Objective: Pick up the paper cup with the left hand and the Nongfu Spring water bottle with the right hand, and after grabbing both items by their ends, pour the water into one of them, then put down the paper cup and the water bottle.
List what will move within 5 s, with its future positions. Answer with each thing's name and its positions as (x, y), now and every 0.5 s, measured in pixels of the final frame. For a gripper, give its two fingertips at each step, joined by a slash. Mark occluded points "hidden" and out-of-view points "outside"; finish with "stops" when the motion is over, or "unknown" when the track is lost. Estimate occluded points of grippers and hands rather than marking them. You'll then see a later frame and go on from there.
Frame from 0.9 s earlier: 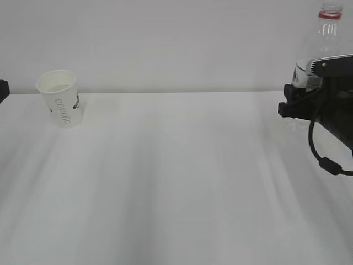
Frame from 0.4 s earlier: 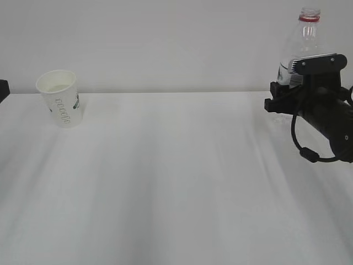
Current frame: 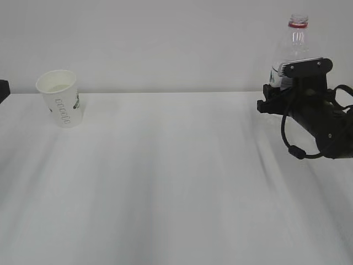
clear water bottle with red label: (286, 70) (281, 85) (279, 88) stops
robot's left gripper: outside/(2, 87) outside/(4, 87) outside/(6, 92) outside/(6, 95) outside/(8, 101) outside outside outside outside outside outside
robot's right gripper: (269, 90)/(291, 86) (263, 101)/(284, 97) (261, 102)/(282, 98) (259, 103)/(288, 99) (265, 122)/(295, 117) (277, 120)/(309, 115) (294, 105)/(329, 99) (310, 91)/(346, 86) (331, 73)/outside (349, 69)/outside outside

